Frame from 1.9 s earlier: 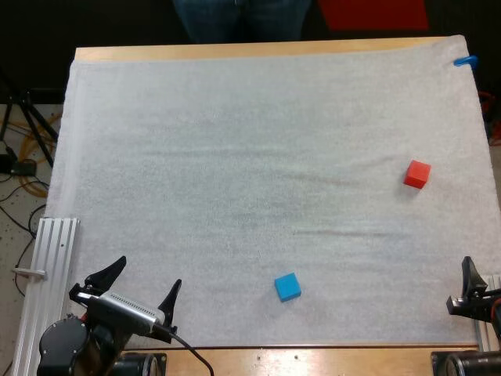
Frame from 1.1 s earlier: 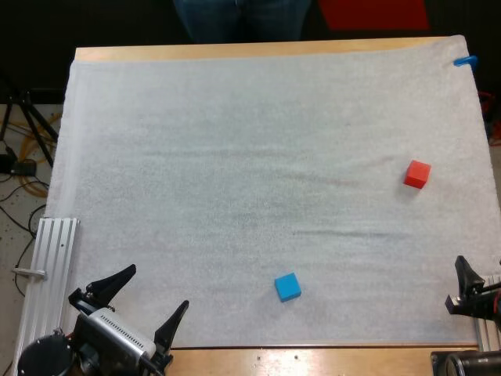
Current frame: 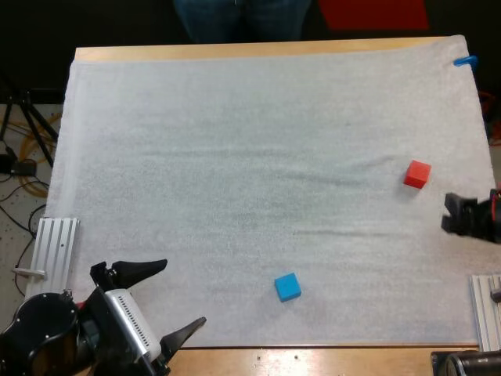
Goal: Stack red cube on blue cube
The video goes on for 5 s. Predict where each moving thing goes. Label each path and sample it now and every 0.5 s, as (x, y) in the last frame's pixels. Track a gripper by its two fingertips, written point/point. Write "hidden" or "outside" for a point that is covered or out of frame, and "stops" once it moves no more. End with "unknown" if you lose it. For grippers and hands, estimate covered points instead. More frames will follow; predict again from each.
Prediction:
red cube: (417, 174) (417, 174) (417, 174) (417, 174) (419, 172) (425, 164) (432, 157) hidden hidden hidden hidden
robot's left gripper: (164, 269)/(199, 320) (163, 284)/(197, 333) stops
robot's right gripper: (450, 198)/(493, 185) (428, 166)/(465, 161) (415, 156)/(450, 158) (411, 161)/(444, 164) (414, 171)/(437, 172) (417, 163)/(438, 164) (430, 149)/(453, 147) (391, 179)/(412, 170) (326, 228)/(343, 213) (290, 271)/(304, 253) (279, 276)/(293, 258)

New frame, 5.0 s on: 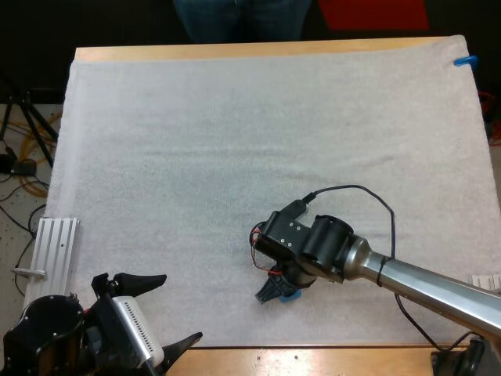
robot's left gripper: (163, 283)/(197, 333) (163, 283)/(197, 333) (163, 283)/(197, 333) (163, 283)/(197, 333) (163, 283)/(197, 333) (174, 246)/(212, 290) (148, 177)/(196, 204) (140, 172)/(189, 196) (92, 181)/(153, 199) (65, 227)/(135, 249) (84, 274)/(147, 294)
robot's right gripper: (279, 276)/(293, 258) (282, 281)/(295, 264) (280, 283)/(293, 267) (277, 286)/(296, 263) (272, 267)/(293, 242) (302, 226)/(326, 202) (359, 179)/(387, 160) (437, 151)/(474, 140) (473, 153)/outside (486, 209)/outside (479, 250)/outside

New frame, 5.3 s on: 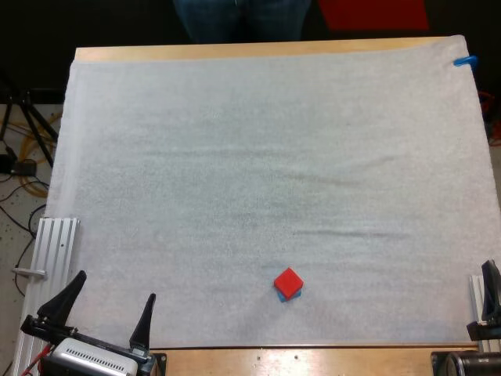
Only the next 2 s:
robot's left gripper: (84, 284)/(147, 305) (77, 290)/(141, 304) (89, 259)/(148, 269) (104, 258)/(159, 267) (104, 258)/(158, 266)
robot's right gripper: (485, 266)/outside (477, 264)/outside (455, 258)/(497, 247) (451, 263)/(491, 252) (449, 268)/(490, 257)

